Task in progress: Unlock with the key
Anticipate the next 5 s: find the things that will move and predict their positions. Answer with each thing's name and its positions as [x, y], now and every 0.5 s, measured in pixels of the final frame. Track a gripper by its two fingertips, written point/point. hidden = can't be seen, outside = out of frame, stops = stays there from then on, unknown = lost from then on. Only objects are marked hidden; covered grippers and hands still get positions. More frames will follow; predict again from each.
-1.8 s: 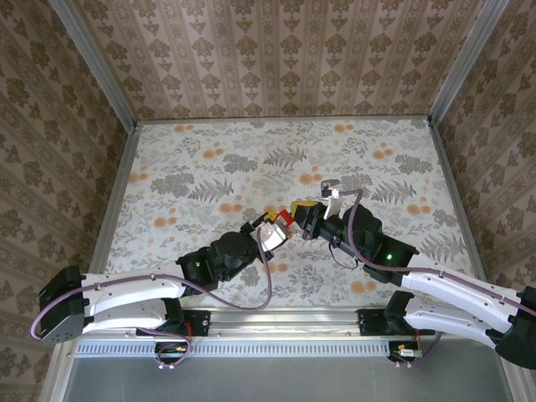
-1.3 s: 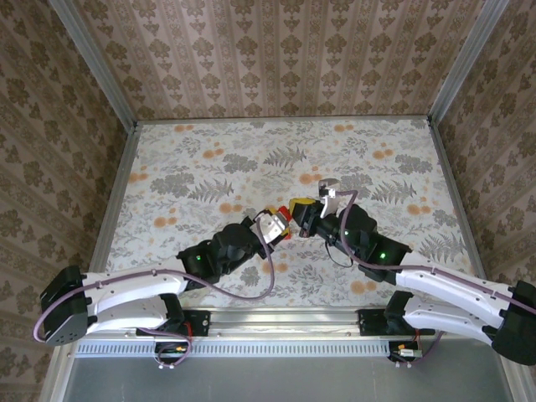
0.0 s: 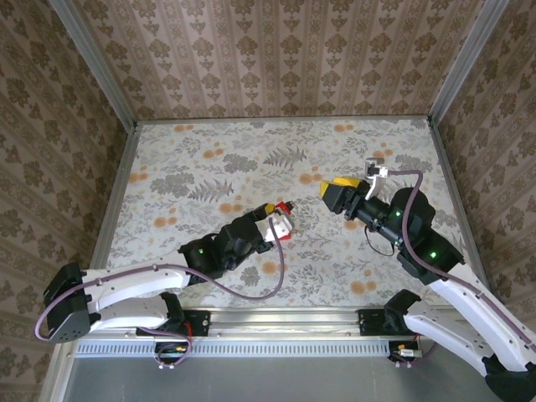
red padlock: [280, 211] [283, 211] [286, 210] [286, 210] [286, 211] [286, 212] [286, 212] [287, 211] [290, 210] [296, 208] [297, 208]
small silver key: [291, 205] [298, 209] [302, 212] [302, 212] [301, 212] [300, 213] [300, 213] [302, 212] [307, 211] [311, 210] hidden
robot's left gripper: [274, 209]/[280, 219] [282, 205]/[283, 213] [286, 205]/[285, 211] [285, 206]/[284, 212] [285, 206]/[284, 212] [286, 208]/[285, 214] [286, 208]/[284, 214] [286, 206]/[285, 212] [289, 206]/[287, 212] [295, 205]/[294, 211] [296, 203]/[296, 208]
robot's right gripper: [322, 183]/[334, 180] [321, 195]/[330, 194] [310, 204]/[315, 203] [306, 209]/[310, 207] [302, 212]/[306, 210] [302, 210]/[307, 209] [301, 210]/[308, 208] [302, 208]/[311, 206] [325, 188]/[337, 195] [318, 198]/[324, 209] [306, 204]/[310, 213]

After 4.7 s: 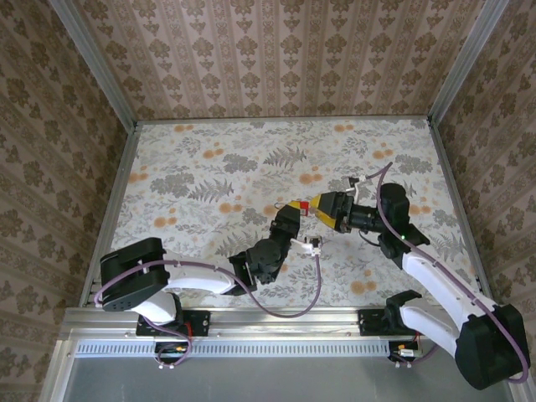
robot's left gripper: [296, 204]/[295, 210] [297, 203]/[296, 209] [296, 202]/[295, 208] [297, 201]/[296, 209] [288, 196]/[289, 209] [265, 187]/[269, 200] [273, 205]/[276, 221] [277, 201]/[280, 221] [282, 206]/[283, 211] stops
robot's right gripper: [311, 203]/[316, 213] [303, 204]/[306, 212] [301, 206]/[303, 211] [301, 207]/[303, 211] [304, 202]/[306, 206] [306, 198]/[310, 201] [306, 203]/[309, 206] [304, 208]/[308, 211] [303, 211]/[306, 213] [305, 212]/[308, 213] [310, 208]/[313, 209]

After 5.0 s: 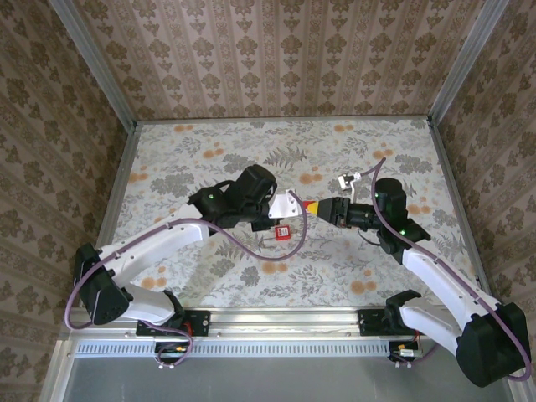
red padlock: [304, 206] [305, 204] [306, 201] [307, 199] [308, 198] [307, 197] hidden hidden hidden [279, 210] [279, 209]
small silver key: hidden hidden hidden hidden hidden [321, 199] hidden hidden hidden hidden [292, 209]
robot's left gripper: [280, 206]/[281, 211] [282, 191]/[289, 220] [307, 186]/[312, 211] [306, 185]/[310, 203] [308, 189]/[310, 200] [302, 188]/[304, 199] [279, 186]/[282, 197] [272, 200]/[275, 210] [273, 204]/[276, 214] stops
robot's right gripper: [310, 208]/[313, 209] [314, 201]/[317, 205] [314, 201]/[316, 206] [314, 200]/[317, 205] [315, 199]/[317, 204] [318, 192]/[322, 204] [341, 189]/[348, 203] [339, 195]/[346, 209] [338, 197]/[346, 211] stops

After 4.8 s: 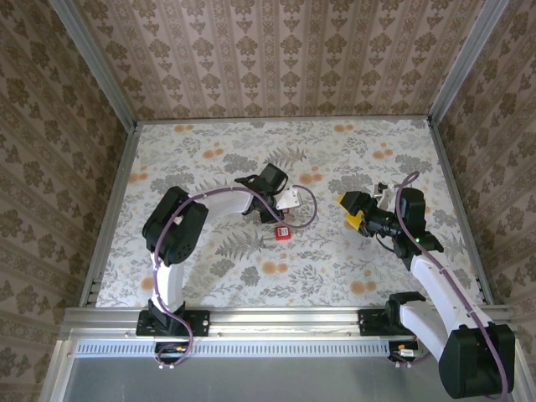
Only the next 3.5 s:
robot's left gripper: [276, 205]/[279, 216] [274, 201]/[279, 217] [252, 152]/[270, 180] [204, 185]/[233, 201] [156, 200]/[188, 201] [160, 188]/[189, 188] stops
robot's right gripper: [338, 200]/[345, 214] [338, 201]/[345, 215] [345, 180]/[359, 194] [347, 190]/[377, 192] [360, 192]/[390, 191] [357, 197]/[385, 196] [358, 182]/[386, 182] [358, 182]/[386, 182]

